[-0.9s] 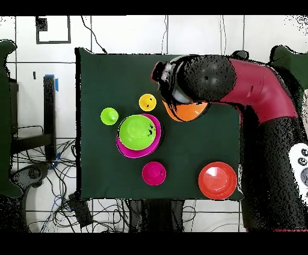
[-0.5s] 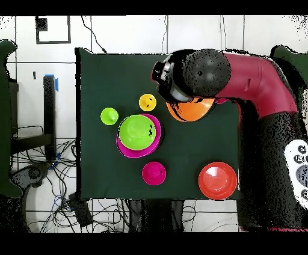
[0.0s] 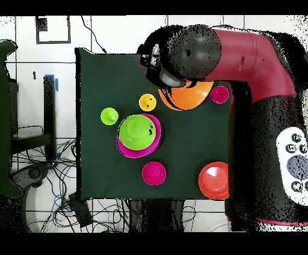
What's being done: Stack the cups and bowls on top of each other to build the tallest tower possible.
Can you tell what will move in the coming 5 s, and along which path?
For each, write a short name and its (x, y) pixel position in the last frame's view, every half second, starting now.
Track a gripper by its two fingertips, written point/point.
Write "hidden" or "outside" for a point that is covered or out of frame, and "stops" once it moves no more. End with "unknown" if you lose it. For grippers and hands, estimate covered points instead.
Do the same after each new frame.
orange bowl: (187, 82) (171, 66) (160, 65) (154, 69) (154, 73) (154, 80) (153, 85) (154, 88) (157, 93) (159, 102) (158, 108)
gripper: (165, 62)/(165, 62) (149, 46)/(149, 46) (136, 46)/(136, 46) (130, 50)/(130, 50) (134, 54)/(134, 54) (136, 62)/(136, 62) (131, 68)/(131, 68) (132, 73)/(132, 73) (135, 79)/(135, 79) (136, 88)/(136, 88) (136, 95)/(136, 95)

